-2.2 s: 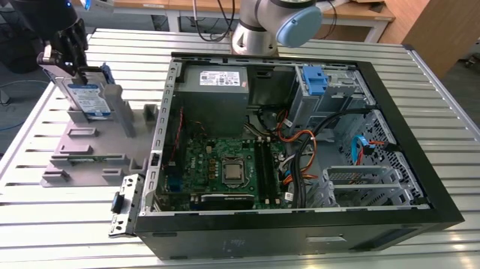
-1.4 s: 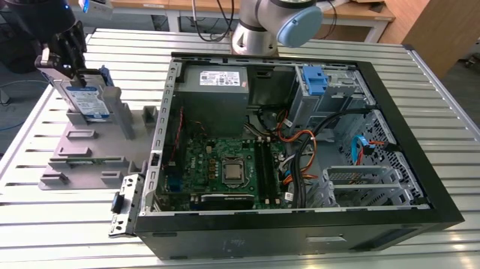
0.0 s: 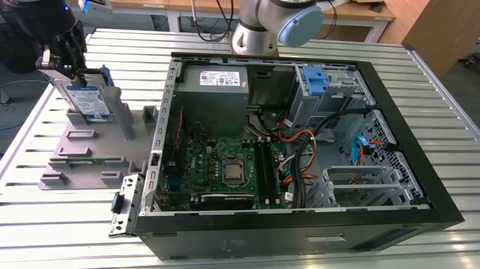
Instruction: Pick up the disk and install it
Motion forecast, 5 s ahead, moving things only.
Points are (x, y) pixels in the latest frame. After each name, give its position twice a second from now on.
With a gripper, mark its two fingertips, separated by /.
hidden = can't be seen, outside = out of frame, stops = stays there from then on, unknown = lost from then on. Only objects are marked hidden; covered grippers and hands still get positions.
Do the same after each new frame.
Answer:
hard disk in blue caddy: (89, 96) (89, 95) (89, 94) (89, 93) (89, 93) (89, 93) (89, 93) (88, 91) (86, 89) (85, 87) (84, 85)
black robot gripper: (79, 87)/(83, 81) (79, 86)/(83, 80) (79, 84)/(83, 78) (78, 83)/(82, 77) (78, 83)/(82, 77) (78, 83)/(82, 77) (78, 83)/(82, 77) (77, 81)/(81, 75) (76, 79)/(79, 73) (74, 77)/(78, 71) (73, 75)/(77, 69)

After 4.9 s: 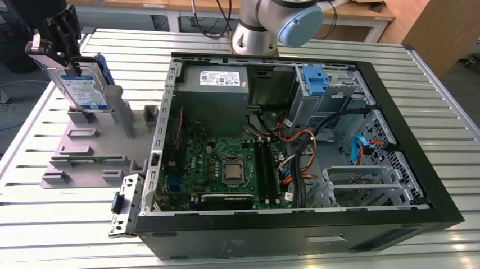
hard disk in blue caddy: (84, 85) (84, 85) (84, 85) (83, 84) (80, 78) (76, 71) (73, 64) (71, 60) (69, 57) stops
black robot gripper: (73, 75)/(77, 69) (73, 75)/(77, 69) (73, 75)/(77, 69) (73, 74)/(77, 68) (69, 68)/(73, 62) (64, 59)/(68, 53) (60, 51)/(64, 45) (57, 46)/(61, 40) (55, 42)/(59, 36) (53, 42)/(57, 36) (51, 40)/(55, 34)

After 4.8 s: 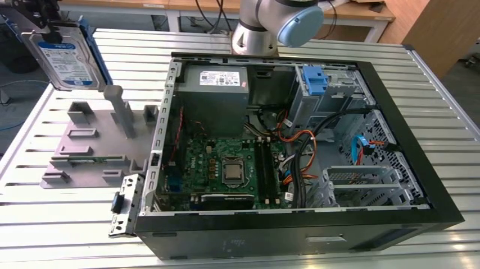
hard disk in blue caddy: (67, 57) (65, 52) (62, 48) (60, 44) (59, 42) (59, 41) (58, 41) (57, 40) (57, 39) (56, 37) (55, 35)
black robot gripper: (53, 42)/(56, 36) (50, 37)/(53, 31) (47, 32)/(51, 26) (44, 27)/(48, 21) (43, 26)/(47, 20) (42, 25)/(46, 19) (41, 24)/(45, 18) (41, 23)/(45, 17) (41, 22)/(44, 16) (39, 20)/(43, 14) (38, 17)/(41, 11)

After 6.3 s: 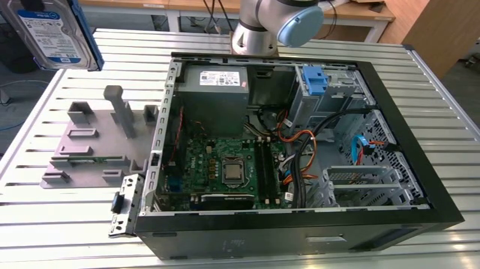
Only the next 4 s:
hard disk in blue caddy: (52, 30) (51, 28) (49, 26) (49, 24) (49, 24) (48, 23) (47, 21) (44, 17) (42, 13)

